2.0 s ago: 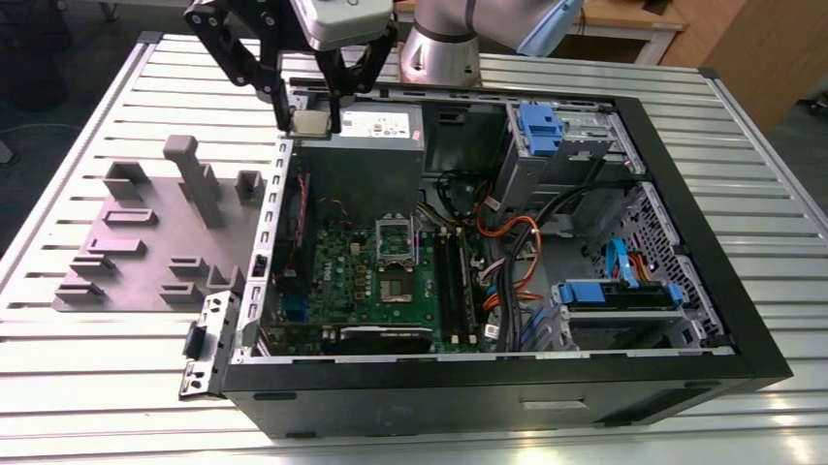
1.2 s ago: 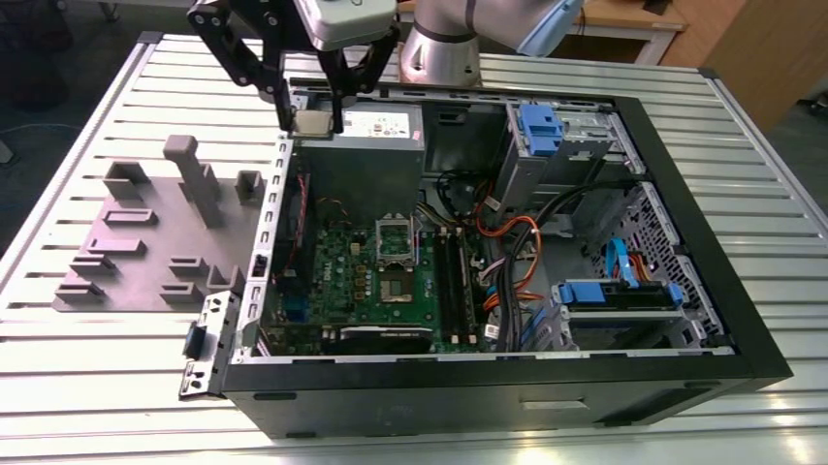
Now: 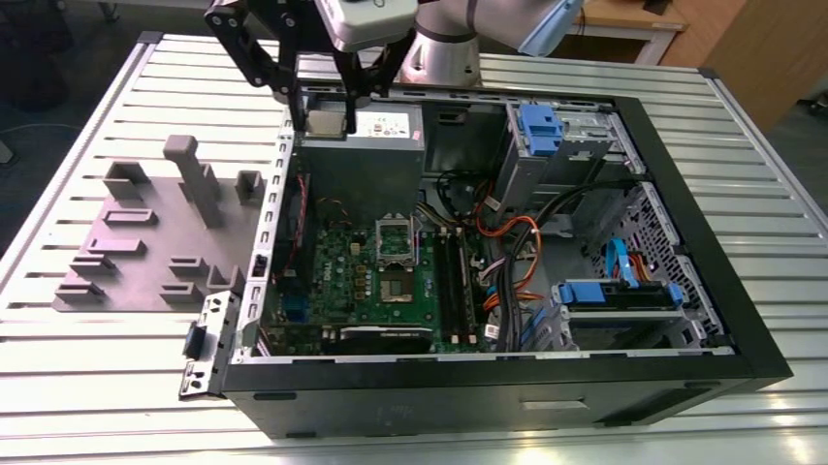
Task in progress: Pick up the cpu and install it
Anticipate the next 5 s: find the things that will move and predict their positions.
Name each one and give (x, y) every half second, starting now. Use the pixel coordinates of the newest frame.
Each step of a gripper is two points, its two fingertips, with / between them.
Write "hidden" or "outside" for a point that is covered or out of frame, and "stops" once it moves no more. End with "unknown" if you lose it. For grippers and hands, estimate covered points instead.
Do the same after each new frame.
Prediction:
square silver CPU: (325, 125) (331, 125) (336, 125) (341, 125) (342, 125) (344, 125) (345, 125) (351, 125) stops
gripper: (351, 132)/(306, 131) (357, 132)/(313, 131) (363, 132)/(319, 131) (366, 132)/(322, 131) (368, 132)/(324, 131) (369, 132)/(325, 131) (371, 132)/(327, 131) (375, 133)/(331, 131) (379, 133)/(335, 131) stops

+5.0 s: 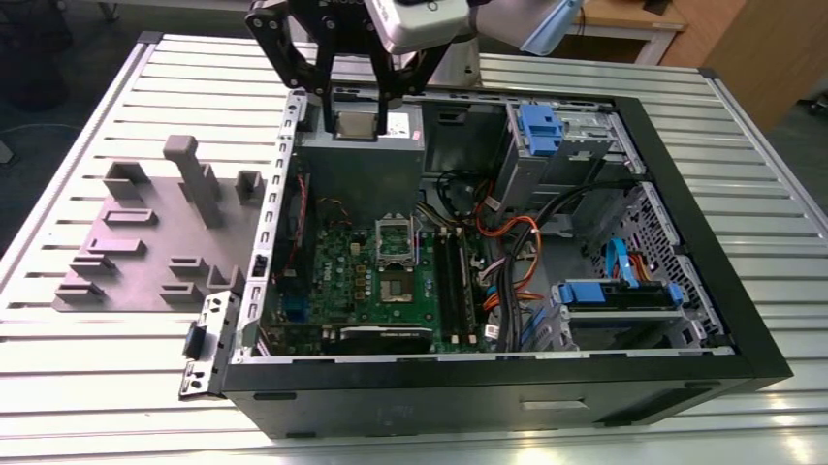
square silver CPU: (356, 125) (356, 126) (357, 128) (358, 132) (362, 135) (370, 136) (376, 136) (379, 136) stops
gripper: (382, 133)/(338, 131) (382, 133)/(338, 131) (382, 136)/(338, 134) (382, 142)/(337, 141) (387, 142)/(342, 141) (395, 142)/(351, 141) (403, 143)/(359, 141) (405, 143)/(360, 141) (407, 143)/(362, 141) stops

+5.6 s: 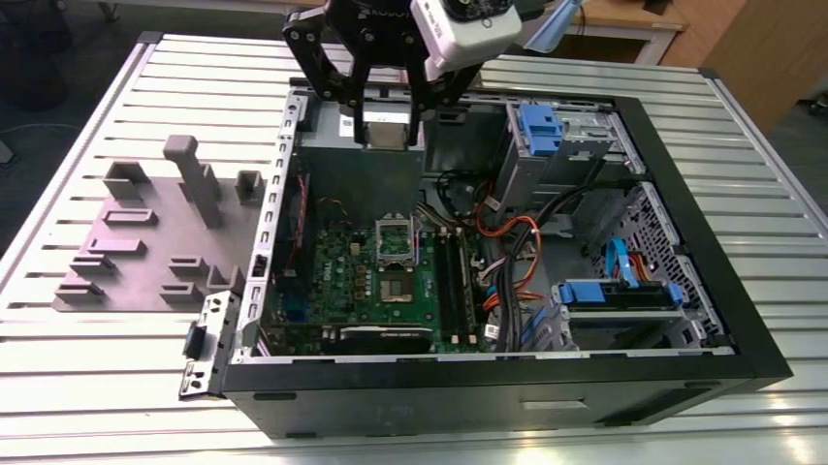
square silver CPU: (387, 136) (392, 136) (399, 137) (403, 137) (407, 137) (412, 137) (416, 137) stops
gripper: (412, 143)/(367, 141) (417, 143)/(372, 141) (423, 143)/(379, 141) (426, 143)/(382, 141) (431, 143)/(387, 141) (436, 143)/(392, 141) (440, 143)/(396, 142) stops

